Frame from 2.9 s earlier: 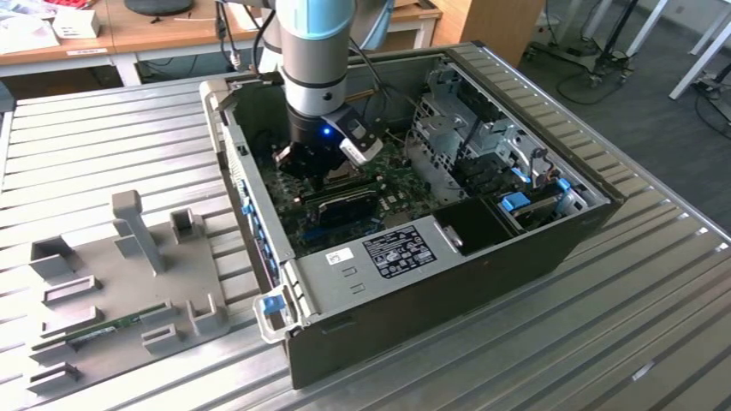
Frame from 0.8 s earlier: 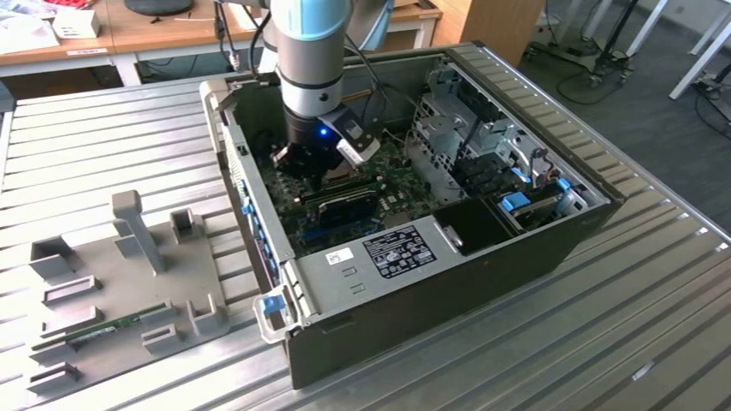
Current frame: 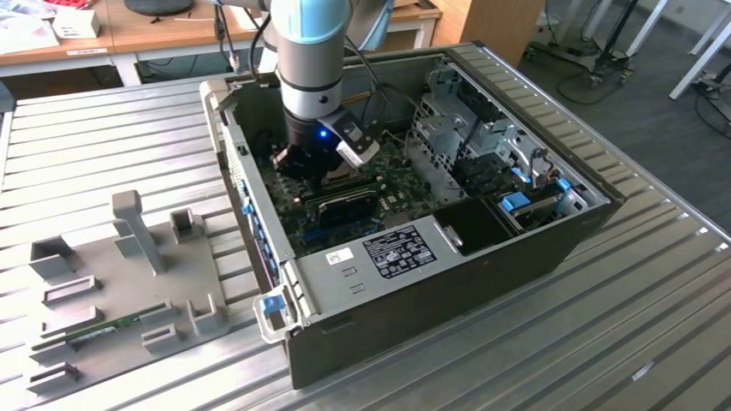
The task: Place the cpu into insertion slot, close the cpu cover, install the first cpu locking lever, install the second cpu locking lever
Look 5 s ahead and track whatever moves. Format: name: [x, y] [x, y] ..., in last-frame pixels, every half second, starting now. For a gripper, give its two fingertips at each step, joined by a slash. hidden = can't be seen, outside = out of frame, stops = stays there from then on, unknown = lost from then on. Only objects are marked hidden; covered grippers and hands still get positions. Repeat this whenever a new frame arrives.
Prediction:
gripper: [318, 187]/[318, 188] [318, 188]/[318, 188] [318, 187]/[318, 187] [318, 184]/[318, 184] [318, 181]/[318, 181] [318, 179]/[318, 179] [319, 178]/[319, 178] [327, 176]/[326, 177] [335, 174]/[335, 174] [341, 173]/[340, 173] [341, 170]/[340, 170]

